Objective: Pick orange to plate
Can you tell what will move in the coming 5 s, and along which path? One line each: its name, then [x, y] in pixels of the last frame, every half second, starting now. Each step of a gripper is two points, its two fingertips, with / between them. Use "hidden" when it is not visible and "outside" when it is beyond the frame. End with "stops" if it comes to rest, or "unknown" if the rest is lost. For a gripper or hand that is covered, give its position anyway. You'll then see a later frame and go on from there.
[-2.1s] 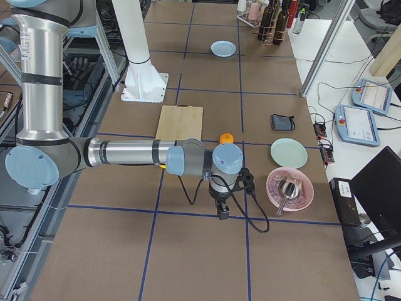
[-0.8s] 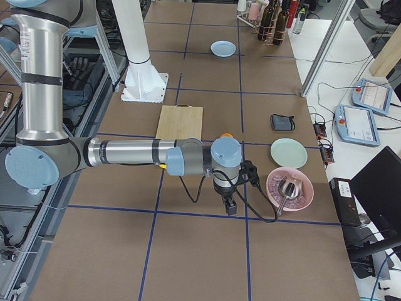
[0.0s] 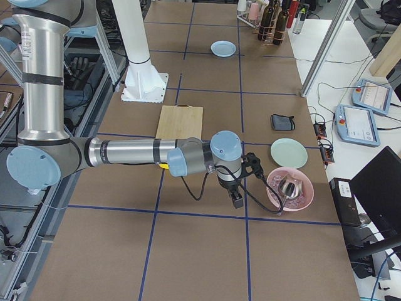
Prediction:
light blue plate: [223, 48] [223, 48] [223, 48] [223, 49] [224, 50] [229, 55] [233, 63] [223, 88] stops
robot's left gripper: outside/[227, 3] [227, 19]/[224, 23] [222, 36]/[222, 38] [223, 43]/[223, 44] [223, 43]/[223, 43] [229, 48]/[229, 48] [227, 69]/[227, 69] [220, 81]/[220, 81] [218, 76]/[219, 80] [226, 46]/[224, 53] [237, 10]/[232, 16]

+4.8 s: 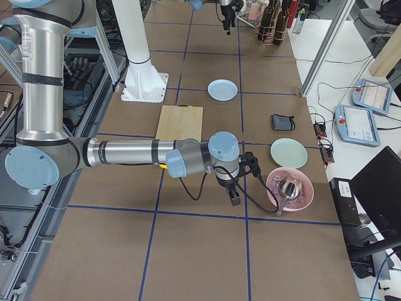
orange: hidden hidden hidden hidden [226, 140] [226, 140] [227, 138] [228, 135] [229, 132] [232, 111] [233, 90]
robot's left gripper: [234, 26]/[229, 33] outside/[230, 3] outside outside stops
robot's right gripper: [226, 180]/[234, 201] [227, 175]/[235, 195] [231, 155]/[238, 173] [236, 133]/[241, 148] [233, 122]/[236, 135] [230, 128]/[233, 140] [227, 132]/[230, 144] [225, 135]/[228, 146] [226, 132]/[229, 141] [232, 104]/[234, 113] [231, 86]/[231, 93]

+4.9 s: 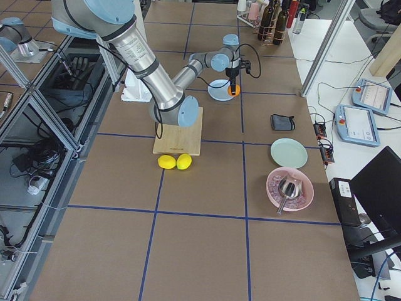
orange: [234, 90] [229, 89] [225, 88] stops
robot's right gripper: [232, 87]/[233, 94] [226, 87]/[226, 94] [224, 85]/[223, 92] [228, 81]/[228, 90] [242, 87]/[245, 97] [255, 116]/[263, 129] [250, 158]/[259, 176] [221, 196]/[226, 218] [217, 195]/[220, 217] stops

